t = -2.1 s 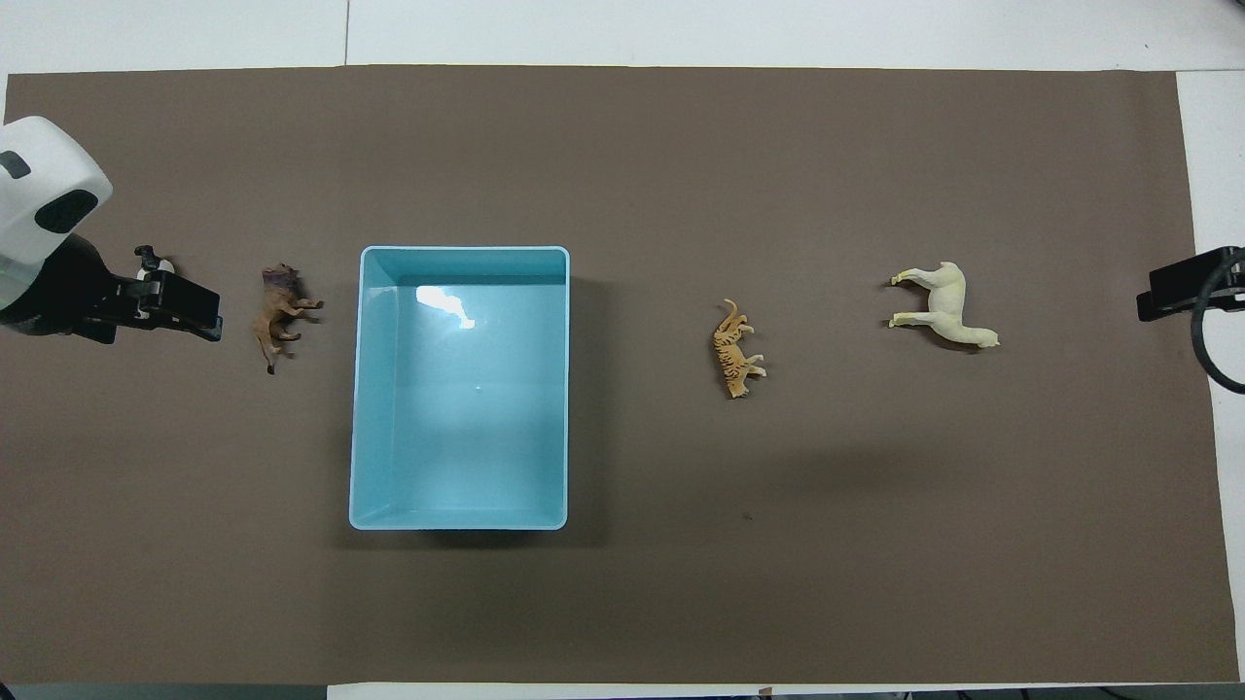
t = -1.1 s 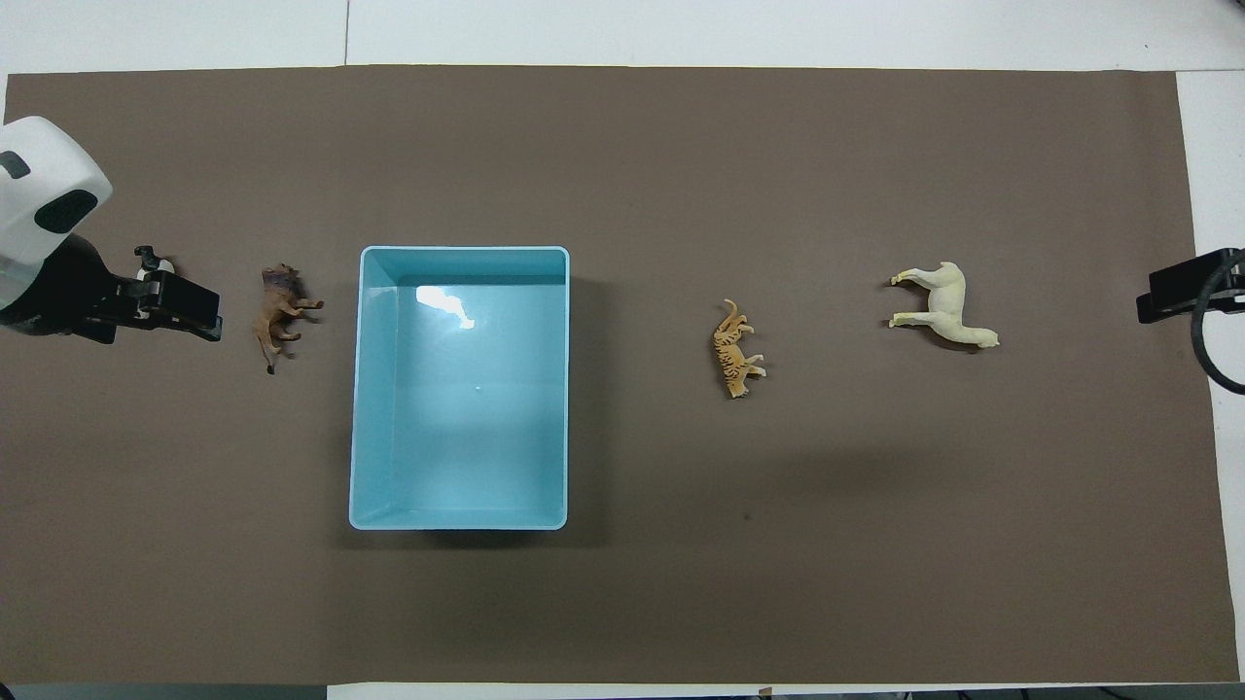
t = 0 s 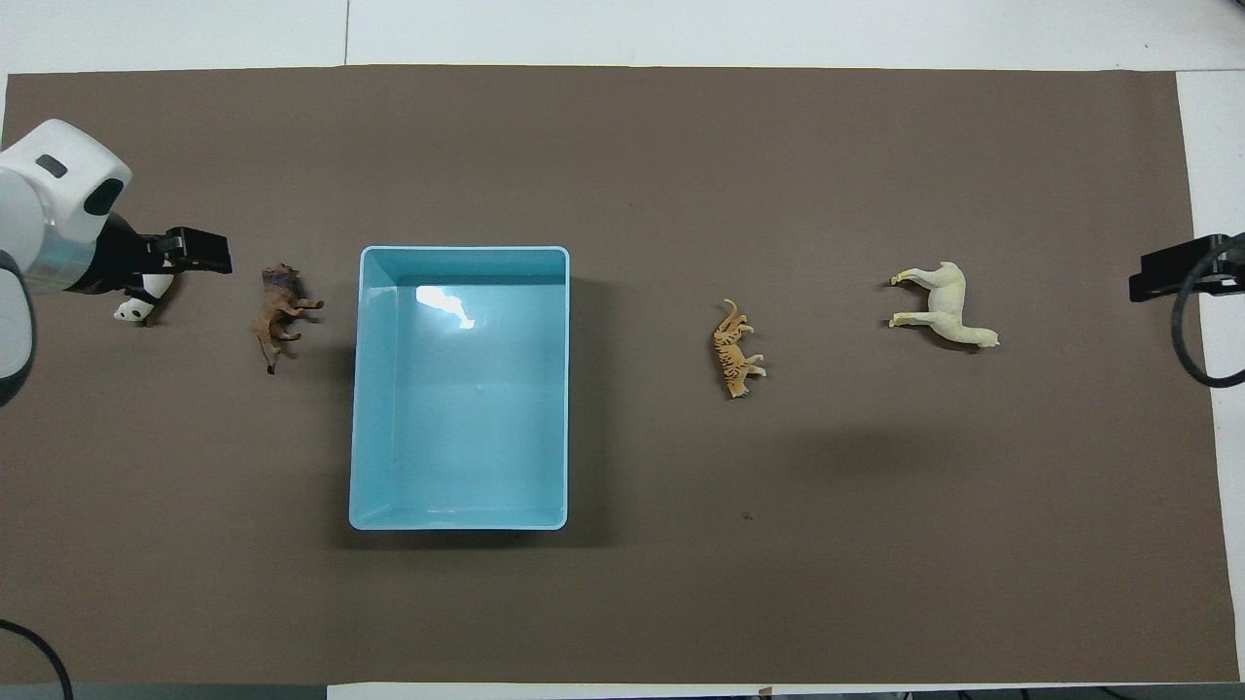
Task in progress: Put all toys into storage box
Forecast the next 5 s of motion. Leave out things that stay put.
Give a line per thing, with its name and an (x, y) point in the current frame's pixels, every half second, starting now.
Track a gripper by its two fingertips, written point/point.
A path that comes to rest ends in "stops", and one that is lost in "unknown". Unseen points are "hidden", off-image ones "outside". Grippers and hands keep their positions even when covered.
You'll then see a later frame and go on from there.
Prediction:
brown toy lion: (282, 315) (282, 315) (281, 315) (274, 310) (296, 293) (424, 331) (464, 361) (473, 367) (473, 367) (484, 361) (494, 356)
cream toy horse: (943, 307) (943, 307) (943, 307) (943, 307) (943, 307) (939, 303) (927, 294) (688, 283) (484, 362) (447, 406) (445, 412)
robot's left gripper: (221, 261)/(138, 275) (294, 286)/(226, 297) (303, 282)/(239, 293) (291, 278)/(261, 285) (290, 241)/(256, 255) (446, 305)/(405, 324) (365, 271)/(288, 298) (141, 258)/(60, 268) (149, 282)/(75, 285) (171, 308)/(102, 310) (158, 304)/(135, 305)
robot's right gripper: outside/(1139, 287) (1093, 288)/(1008, 289) (992, 288)/(920, 287) (972, 291)/(904, 294) (964, 292)/(898, 300) (951, 294)/(907, 300) (938, 289)/(910, 293) (704, 252)/(669, 249) (472, 375)/(438, 371) (519, 387)/(442, 358) (697, 297)/(616, 281)

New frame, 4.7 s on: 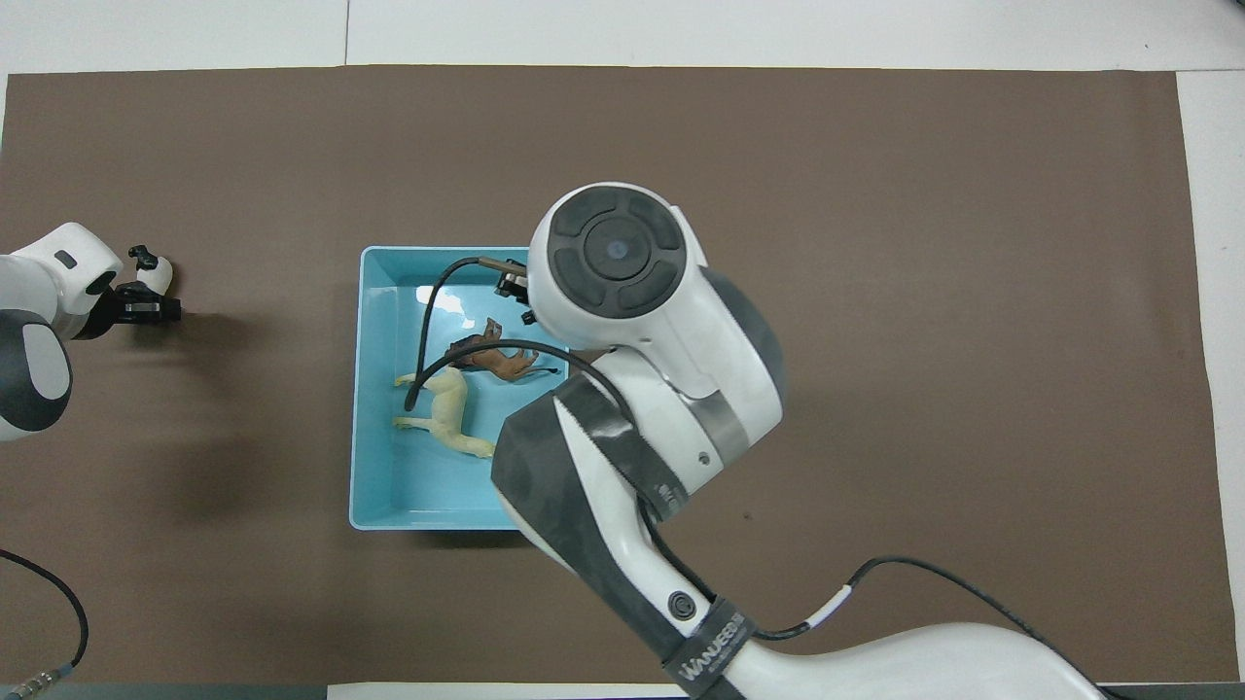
toy panda: (146, 284) (153, 261) (356, 286) (447, 294) (478, 294) stops
orange toy tiger: hidden (735, 352) (735, 352) (735, 352) (742, 350) (643, 321) hidden (523, 439) stops
robot's left gripper: (169, 310)/(123, 312) (177, 285)/(153, 288) (358, 300)/(331, 310) (431, 311)/(363, 343) (263, 336)/(164, 355) (212, 349)/(106, 355) (208, 349)/(106, 354) (201, 348)/(98, 354) (195, 343)/(91, 350) stops
robot's right gripper: (607, 330)/(527, 299) (748, 299)/(674, 293) (778, 342)/(710, 344) (774, 345)/(708, 347) (749, 343)/(726, 344) (682, 312)/(654, 310) (497, 356)/(455, 348) (576, 320)/(494, 286) (922, 180)/(838, 178) (1113, 250)/(1016, 253) (1185, 292)/(1080, 293)

